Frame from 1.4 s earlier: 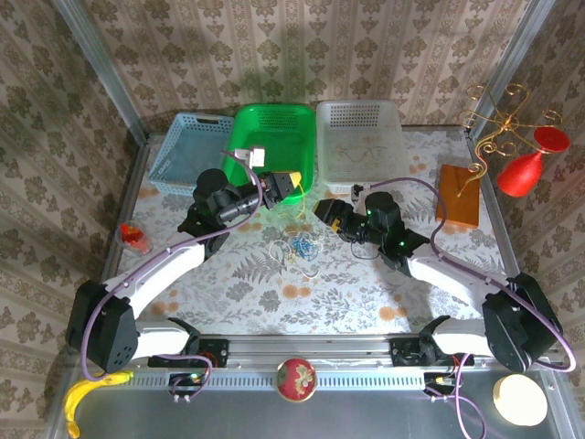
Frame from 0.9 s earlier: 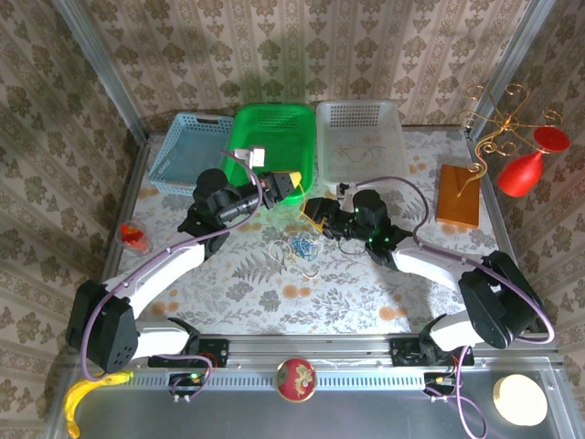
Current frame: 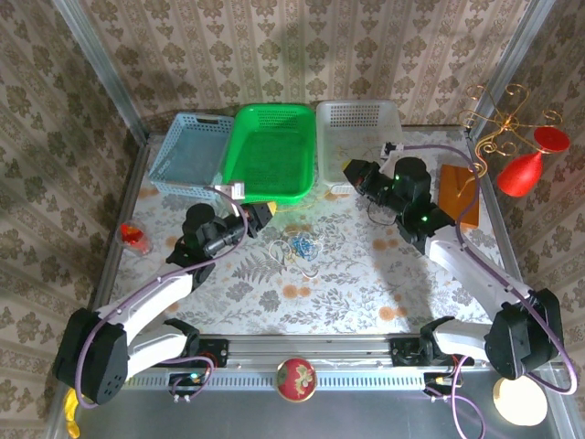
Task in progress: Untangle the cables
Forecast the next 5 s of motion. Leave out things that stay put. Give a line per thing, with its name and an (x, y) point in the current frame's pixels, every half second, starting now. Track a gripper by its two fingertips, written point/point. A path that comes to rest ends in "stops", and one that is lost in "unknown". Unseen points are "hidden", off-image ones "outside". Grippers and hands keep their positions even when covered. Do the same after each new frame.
yellow cable: (310, 201) (320, 182) (330, 162) (340, 143) (356, 154) hidden (358, 154) stops
blue cable: (304, 246) (304, 246) (304, 246) (304, 246) (304, 246) (304, 246) (304, 246) (304, 246) (304, 246) (304, 246) (298, 236)
robot's left gripper: (275, 203)/(275, 203) (270, 205)/(270, 205) (260, 200)/(277, 202) (248, 198)/(269, 198) (246, 198)/(268, 198) (247, 203)/(269, 202) (247, 207)/(269, 207) (247, 208)/(269, 208) (247, 209)/(269, 209) (248, 209)/(270, 209) (252, 213)/(273, 213)
robot's right gripper: (343, 166)/(344, 166) (342, 143)/(342, 143) (336, 117)/(336, 117) (354, 97)/(354, 97) (342, 116)/(362, 117) (318, 153)/(336, 153) (307, 225)/(321, 228) (300, 223)/(310, 227) (302, 233)/(309, 236) (307, 232)/(307, 232) (297, 219)/(302, 220)

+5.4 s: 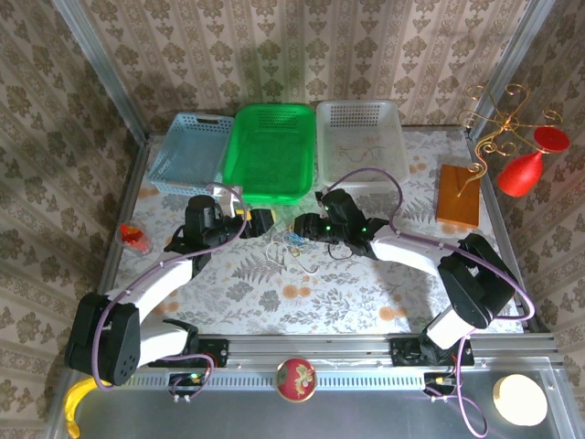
blue cable: (296, 238) (296, 238) (297, 237) (298, 236) (298, 232) (296, 228) (296, 220) (297, 206) (299, 188) (311, 169) (318, 189)
white cable: (288, 250) (288, 250) (288, 250) (288, 250) (289, 249) (289, 252) (289, 253) (290, 253) (295, 245) (309, 223) (313, 243)
blue cable: (296, 241) (296, 241) (297, 240) (298, 240) (299, 238) (297, 240) (296, 242) (297, 244) (300, 235) (307, 206) (323, 230)
yellow cable: (293, 249) (293, 249) (293, 249) (293, 249) (293, 248) (291, 250) (288, 254) (286, 256) (289, 248) (312, 221) (319, 242)
robot's left gripper: (252, 213)/(273, 213) (253, 213)/(274, 213) (253, 213)/(274, 213) (253, 213)/(274, 213) (256, 217)/(277, 218) (271, 217)/(290, 223) (287, 219)/(296, 224) (286, 237)/(292, 239) (286, 232)/(292, 234) (285, 233)/(292, 236) (280, 210)/(295, 218)
robot's right gripper: (296, 226)/(306, 228) (297, 226)/(308, 228) (296, 220)/(304, 222) (298, 221)/(301, 222) (296, 217)/(296, 217) (290, 209)/(291, 209) (288, 202)/(288, 203) (296, 165)/(297, 165) (312, 139)/(313, 140) (324, 94)/(324, 94) (315, 131)/(315, 131)

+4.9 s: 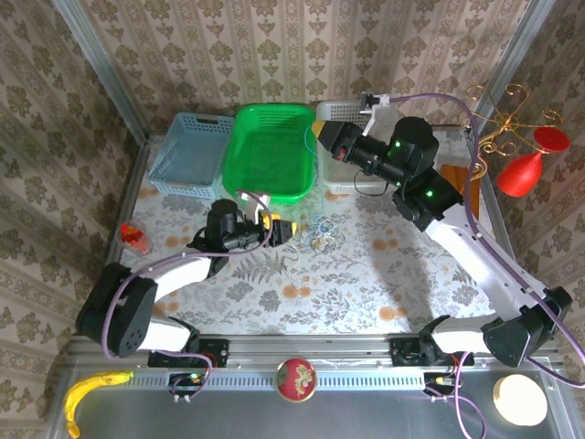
blue cable: (318, 187) (320, 197) (320, 205) (319, 207) (318, 207) (316, 204) (308, 191) (300, 177) (300, 142) (262, 134) (213, 117)
white cable: (312, 243) (317, 244) (318, 244) (318, 244) (318, 244) (317, 245) (310, 248) (303, 252) (295, 262) stops
blue cable: (323, 230) (323, 230) (324, 230) (324, 230) (324, 230) (322, 231) (312, 236) (303, 241) (294, 250) stops
yellow cable: (319, 242) (319, 242) (319, 241) (319, 241) (319, 241) (318, 242) (313, 247) (308, 252) (300, 262) stops
robot's left gripper: (281, 217)/(295, 224) (275, 195)/(292, 207) (283, 170)/(293, 185) (292, 174)/(297, 185) (299, 178)/(299, 179) (294, 161)/(294, 161) (293, 148)/(293, 148) (291, 127)/(291, 127) (274, 82)/(274, 82) (235, 61)/(235, 62) (196, 64)/(196, 64)
robot's right gripper: (315, 125)/(316, 125) (314, 139)/(315, 140) (308, 162)/(309, 162) (299, 171)/(300, 171) (294, 172)/(298, 172) (318, 195)/(332, 194) (302, 215)/(318, 209) (291, 210)/(300, 207) (304, 228)/(310, 227) (305, 225)/(319, 224) (313, 213)/(331, 211)

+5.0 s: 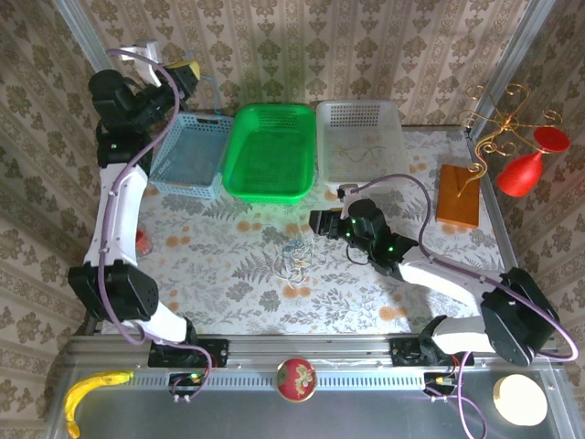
blue cable: (213, 117) (198, 119) (200, 146) (203, 153) stops
white cable: (294, 262) (294, 262) (294, 262) (294, 262) (294, 262) (295, 261) (298, 257) (301, 254) stops
blue cable: (293, 249) (293, 249) (293, 249) (293, 249) (293, 249) (295, 248) (300, 242) (306, 237) (309, 232) stops
yellow cable: (299, 262) (299, 262) (299, 262) (299, 262) (299, 262) (299, 260) (301, 255) (303, 249) stops
robot's left gripper: (195, 64)/(196, 64) (172, 63)/(172, 63) (192, 114)/(195, 114) (174, 116)/(202, 114) (212, 148)/(235, 142) (239, 187)/(262, 186) (235, 188)/(260, 187) (239, 191)/(262, 189) stops
robot's right gripper: (313, 213)/(331, 211) (328, 215)/(347, 214) (330, 222)/(349, 220) (329, 221)/(347, 219) (317, 241)/(332, 240) (306, 241)/(320, 241) (311, 230)/(312, 230) (294, 211)/(309, 210) (323, 253)/(337, 253) (318, 275)/(333, 278) (309, 269)/(325, 274)

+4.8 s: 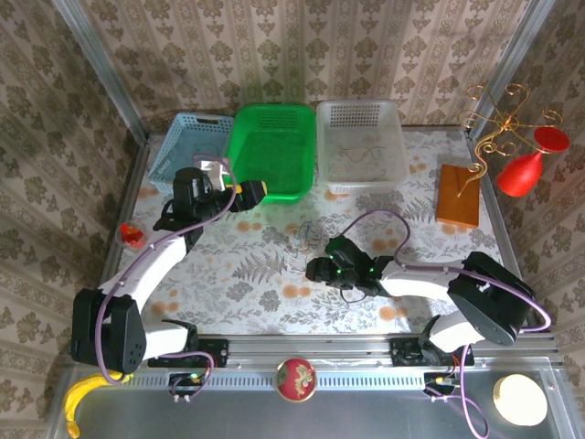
white cable: (301, 251) (300, 250) (300, 249) (300, 249) (302, 224) (305, 205) (308, 198) (301, 198) (303, 198) (304, 191) (317, 169)
blue cable: (309, 232) (309, 232) (309, 232) (309, 232) (311, 233) (313, 241) (311, 257) (300, 254) (303, 249) (300, 248) (312, 238)
yellow cable: (304, 245) (304, 245) (304, 245) (304, 245) (307, 242) (309, 249) (308, 265) (299, 264) (299, 260) (296, 255) (300, 243)
robot's left gripper: (242, 188)/(264, 185) (242, 187)/(264, 185) (243, 187)/(265, 185) (243, 186)/(265, 185) (245, 186)/(266, 186) (255, 193)/(275, 197) (273, 216)/(291, 228) (284, 223)/(303, 238) (286, 227)/(305, 239) (298, 223)/(312, 232) (298, 236)/(305, 240)
robot's right gripper: (310, 272)/(326, 276) (311, 260)/(325, 266) (312, 253)/(324, 259) (321, 253)/(321, 253) (312, 214)/(313, 214) (302, 156)/(303, 156) (302, 138)/(303, 138) (301, 135)/(301, 135) (301, 133)/(301, 133) (297, 134)/(298, 134) (336, 63)/(337, 63)

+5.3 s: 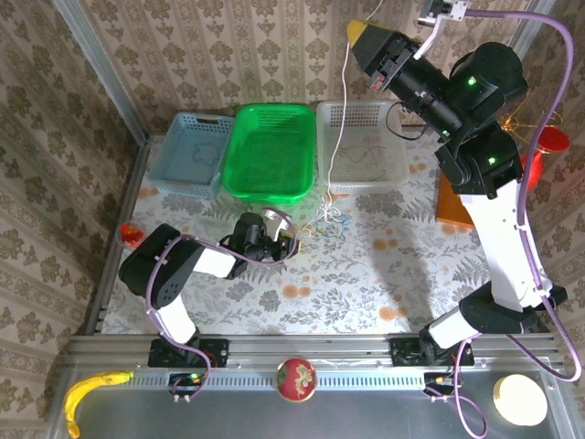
white cable: (335, 152) (322, 177) (316, 181) (312, 180) (324, 159) (330, 154) (332, 164) (331, 217) (331, 246) stops
blue cable: (336, 227) (324, 253) (326, 255) (326, 255) (314, 245) (303, 241) (295, 242) (293, 251) (292, 256) stops
yellow cable: (311, 234) (309, 252) (311, 252) (309, 249) (304, 241) (298, 235) stops
robot's left gripper: (296, 240)/(301, 242) (292, 226)/(307, 237) (299, 223)/(312, 235) (305, 230)/(310, 234) (303, 233)/(303, 233) (294, 229)/(294, 229) (285, 229)/(285, 229) (278, 223)/(287, 228) (268, 222)/(286, 228) (262, 218)/(282, 222) (264, 221)/(281, 226)
robot's right gripper: (352, 25)/(352, 25) (325, 87)/(326, 87) (317, 100)/(317, 100) (311, 103)/(312, 103) (350, 62)/(350, 63) (397, 42)/(398, 42) (390, 71)/(391, 71) (355, 228)/(355, 229) (364, 231)/(378, 236) (370, 212)/(388, 216) (361, 220)/(378, 224)

